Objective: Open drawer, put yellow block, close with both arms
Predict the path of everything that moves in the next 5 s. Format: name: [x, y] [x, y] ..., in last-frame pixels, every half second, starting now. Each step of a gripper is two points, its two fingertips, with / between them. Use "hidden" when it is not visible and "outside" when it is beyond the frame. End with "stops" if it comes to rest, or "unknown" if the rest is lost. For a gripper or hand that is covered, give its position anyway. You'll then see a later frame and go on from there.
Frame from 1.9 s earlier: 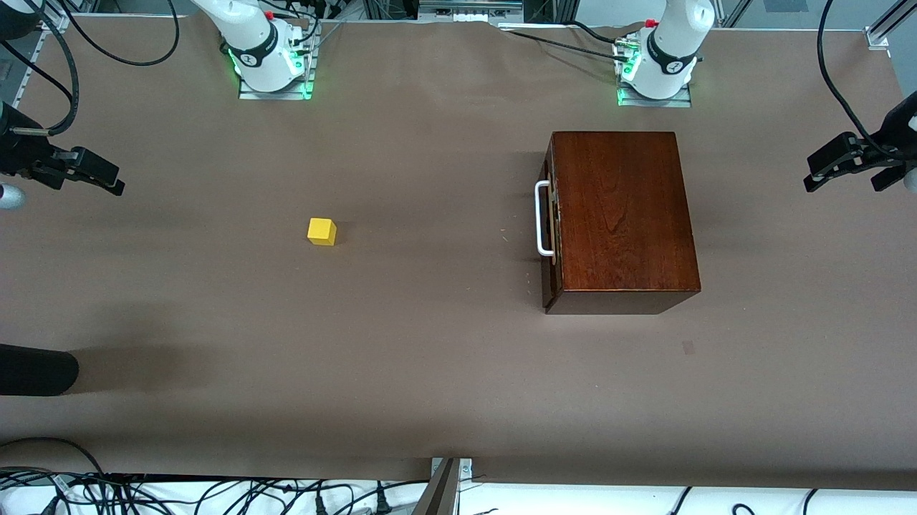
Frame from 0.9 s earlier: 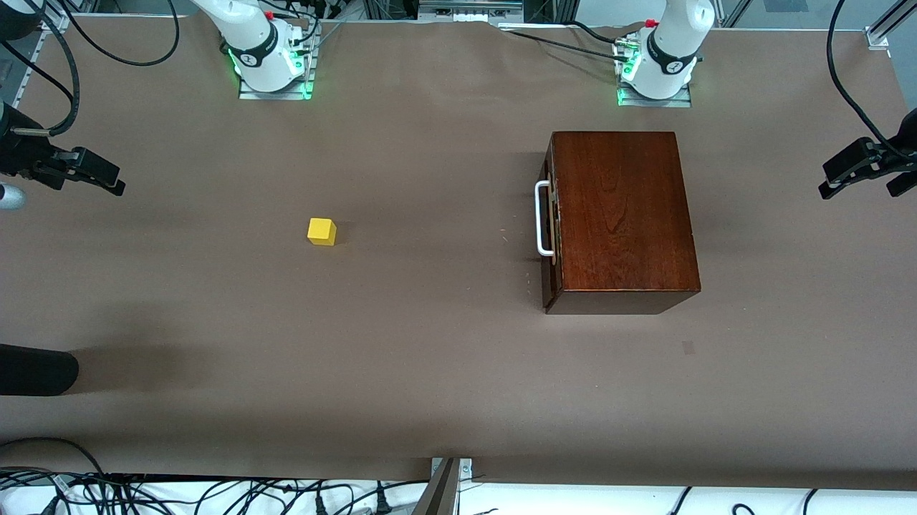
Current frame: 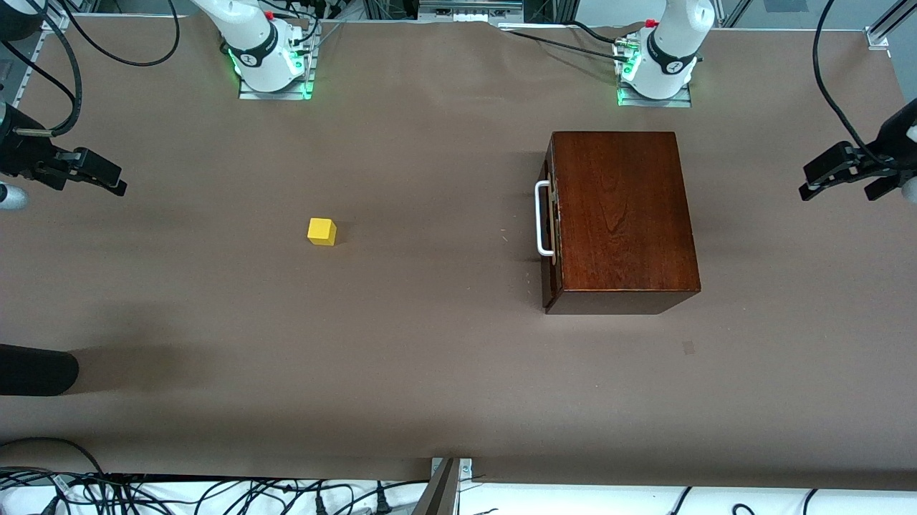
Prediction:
robot's left gripper: [804, 195]/[865, 194] [780, 188]/[842, 191] [693, 178]/[753, 189] [562, 178]/[616, 186] [512, 165]/[560, 167] [480, 169]/[521, 166] [485, 200]/[525, 196] [487, 209]/[527, 206] [502, 225]/[542, 222] stops

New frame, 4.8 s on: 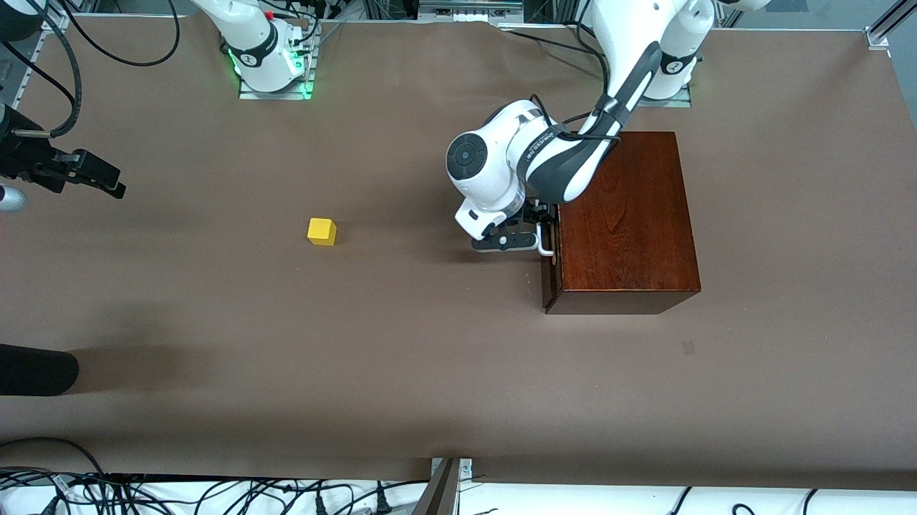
wooden drawer with white handle: [605, 220] [603, 220] [594, 220] [582, 220] [571, 220] [561, 220] [552, 220] [545, 220] stops
robot's left gripper: [507, 227]/[545, 224] [501, 221]/[540, 219] [491, 217]/[530, 215] [477, 216]/[516, 214] [464, 216]/[503, 214] [459, 216]/[498, 214] [451, 215]/[490, 214] [444, 215]/[483, 214] [437, 213]/[476, 212] [440, 204]/[481, 203] [468, 199]/[517, 192]

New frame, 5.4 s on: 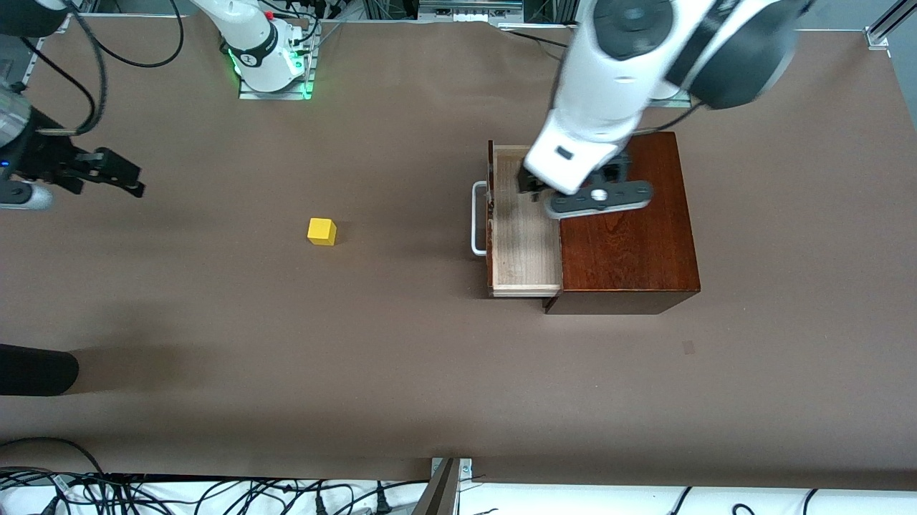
yellow block: [322, 232] [322, 232] [322, 232] [322, 232] [322, 232] [313, 220] [301, 205] [343, 191] [434, 180] [509, 174] [514, 194]
robot's left gripper: [535, 195]/[590, 188] [627, 183]/[687, 179] [720, 177]/[779, 178] [725, 182]/[782, 183] [754, 191]/[812, 193] [758, 192]/[816, 194] [774, 201]/[832, 200] stops
robot's right gripper: [84, 189]/[140, 192] [204, 180]/[258, 186] [264, 213]/[309, 219] [286, 223]/[324, 230] [298, 232]/[333, 240] [309, 236]/[331, 240] [291, 227]/[314, 232] [322, 175]/[346, 187] [439, 156]/[452, 178] [508, 167]/[513, 191] [513, 188]/[515, 211]

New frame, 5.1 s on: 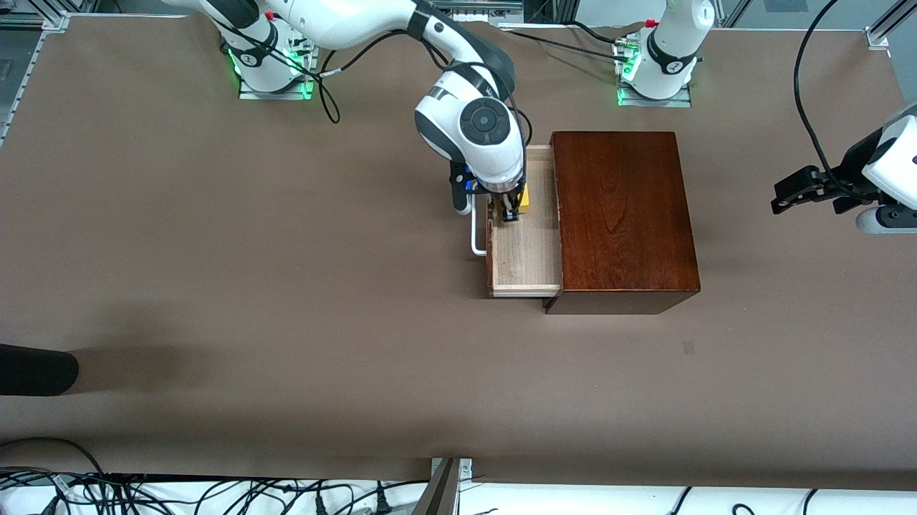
robot's left gripper: [776, 208]/[834, 207] [776, 208]/[834, 207] [776, 208]/[834, 207] [776, 208]/[834, 207] [776, 208]/[834, 207] [776, 208]/[834, 207] [777, 209]/[835, 208] [773, 216]/[829, 215] [656, 198]/[707, 183] [527, 169]/[564, 137] [463, 185]/[486, 149]
robot's right gripper: [511, 191]/[513, 214] [512, 189]/[514, 222] [495, 179]/[501, 221] [369, 184]/[397, 224] [226, 190]/[272, 213] [94, 191]/[148, 198] [65, 190]/[122, 192] stops

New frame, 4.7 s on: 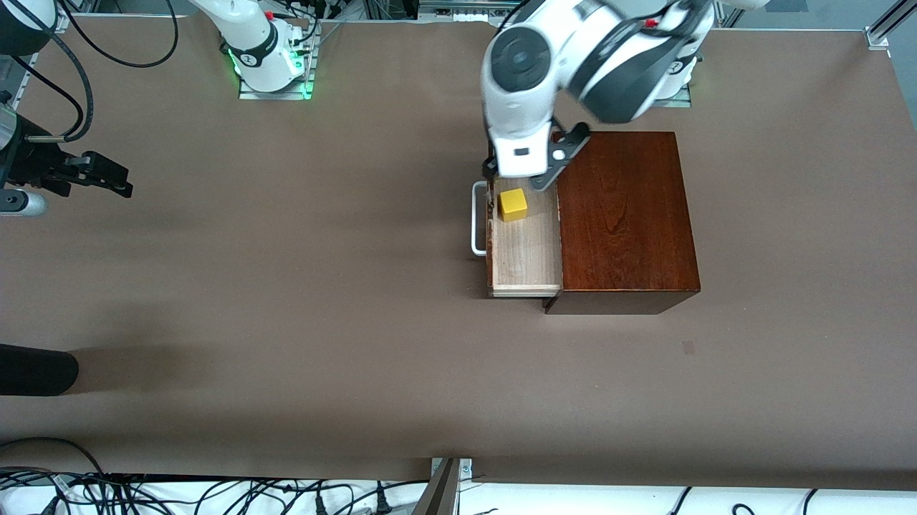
wooden drawer with white handle: [540, 220] [540, 220] [540, 220] [540, 220] [542, 220] [558, 220] [581, 220] [603, 220] stops
robot's left gripper: [500, 173]/[530, 137] [450, 196]/[468, 164] [447, 199]/[449, 195] [465, 219]/[466, 218] [466, 219]/[467, 219] [477, 221]/[478, 221] [503, 231]/[503, 231] [525, 238]/[525, 237] [530, 239]/[530, 239] [544, 251]/[559, 231] [590, 252]/[628, 218]

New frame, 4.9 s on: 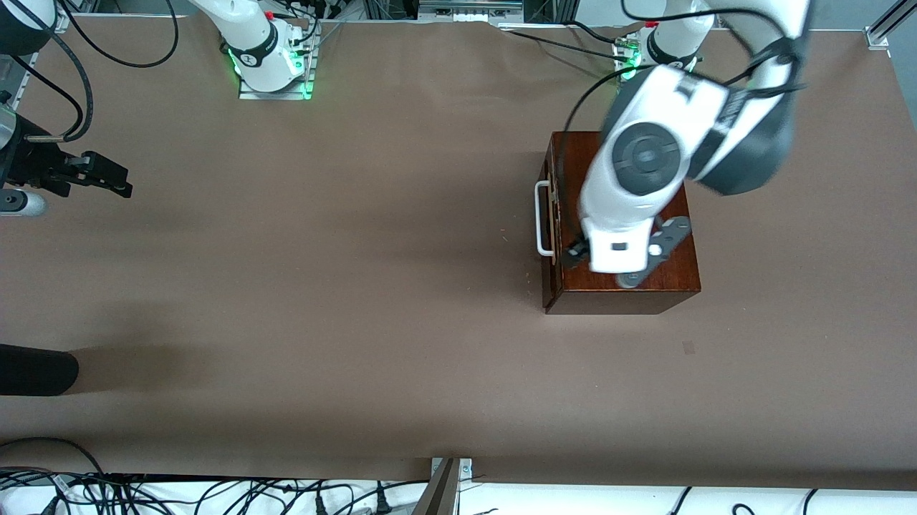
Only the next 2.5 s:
robot's left gripper: [575, 255]/[610, 220] [618, 242]/[661, 211] [656, 233]/[702, 204] [700, 212]/[754, 195] [739, 186]/[799, 184] [766, 182]/[829, 188]

